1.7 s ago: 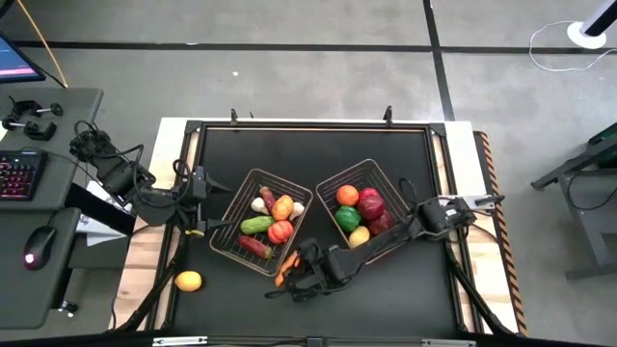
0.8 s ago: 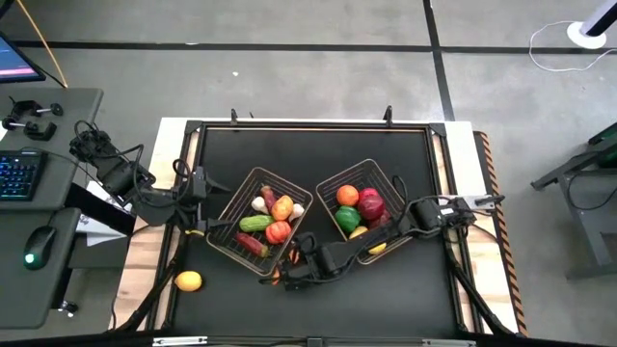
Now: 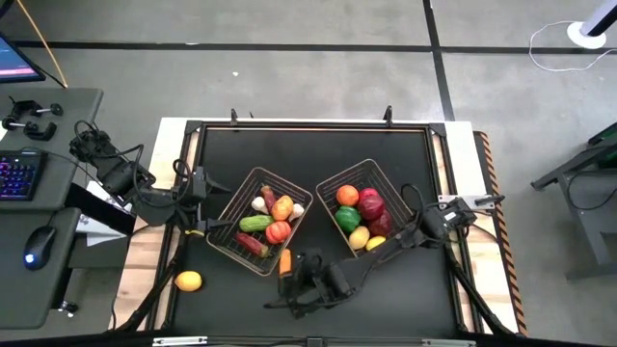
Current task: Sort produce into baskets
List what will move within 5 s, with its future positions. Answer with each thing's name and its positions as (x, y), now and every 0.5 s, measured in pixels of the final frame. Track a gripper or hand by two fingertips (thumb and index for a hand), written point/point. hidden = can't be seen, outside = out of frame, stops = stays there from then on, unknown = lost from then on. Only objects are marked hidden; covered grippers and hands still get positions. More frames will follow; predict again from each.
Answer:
orange carrot: (284, 269) (286, 266) (288, 264) (293, 265) (303, 272) (302, 263) (296, 258) (292, 245) (288, 233) (280, 225) (272, 220)
wire basket of vegetables: (260, 221) (260, 220) (259, 220) (261, 222) (266, 233) (265, 229) stops
left gripper: (232, 191)/(233, 223) (232, 191)/(233, 223) (232, 191)/(233, 223) (232, 191)/(233, 223) (232, 190)/(232, 222) (231, 189)/(232, 221) (231, 190)/(230, 222) (229, 188)/(229, 219) (228, 186)/(228, 217) (225, 186)/(224, 216) (220, 191)/(218, 220)
right gripper: (281, 278)/(298, 256) (281, 274)/(295, 258) (282, 270)/(294, 260) (288, 271)/(298, 263) (299, 277)/(308, 268) (298, 269)/(308, 259) (291, 264)/(301, 254) (288, 254)/(299, 244) (285, 244)/(297, 233) (278, 235)/(288, 223) (277, 236)/(284, 220)

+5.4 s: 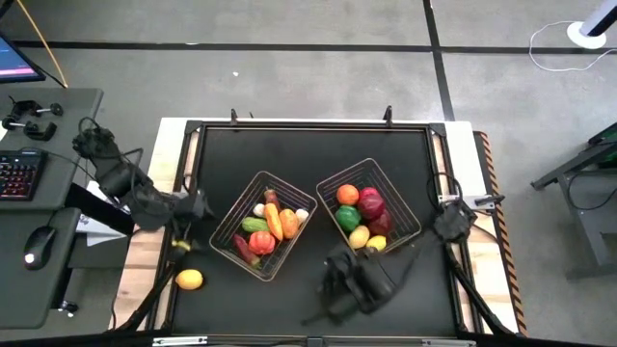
yellow-orange fruit: (189, 280) (189, 280) hidden (190, 280) (192, 280) (250, 255) (308, 230) (325, 220) (333, 215) (340, 210) (332, 197)
left gripper: (212, 214)/(202, 245) (196, 258)/(174, 275) (201, 272)/(176, 282) (202, 274)/(177, 285) (202, 276)/(181, 285) (257, 248)/(243, 262) (312, 221)/(304, 239) (330, 212)/(321, 228) (340, 207)/(327, 221) (349, 202)/(334, 214) (326, 179)/(327, 200)
right gripper: (319, 286)/(326, 260) (346, 314)/(362, 288) (349, 320)/(363, 290) (349, 323)/(362, 293) (350, 323)/(362, 298) (350, 284)/(362, 261) (349, 245)/(362, 224) (347, 222)/(362, 204) (344, 204)/(361, 188) (341, 185)/(360, 172) (383, 155)/(400, 142)

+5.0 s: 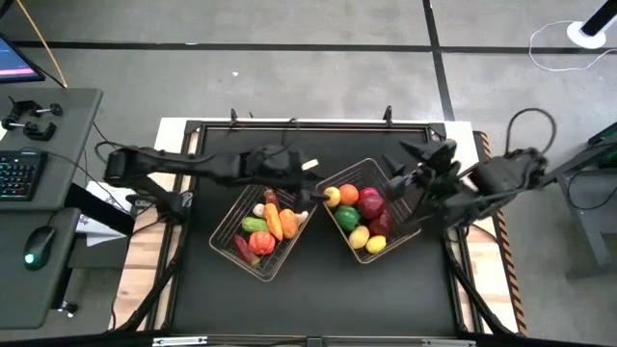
left gripper: (326, 179)/(327, 200) (281, 173)/(280, 186) (248, 176)/(247, 181) (241, 180)/(241, 182) (240, 183)/(240, 185) (241, 185)/(241, 187) (245, 191)/(245, 193) stops
right gripper: (383, 155)/(400, 142) (396, 181)/(403, 176) (398, 200)/(400, 197) (396, 206)/(397, 203) (393, 210)/(393, 207) (385, 205)/(385, 202) (383, 203)/(383, 200) (382, 202)/(382, 199) (381, 202)/(381, 200) (384, 202)/(384, 200) (388, 200)/(388, 199)

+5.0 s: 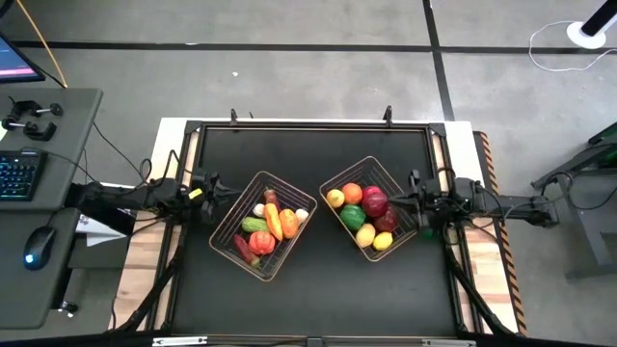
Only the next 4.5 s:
left gripper: (242, 191)/(242, 193) (243, 195)/(243, 197) (243, 199)/(243, 201) stops
human hand: outside outside outside outside outside (0, 278)/(13, 272) (8, 267)/(22, 257) (17, 253)/(33, 239) (21, 248)/(38, 231) (21, 248)/(37, 231)

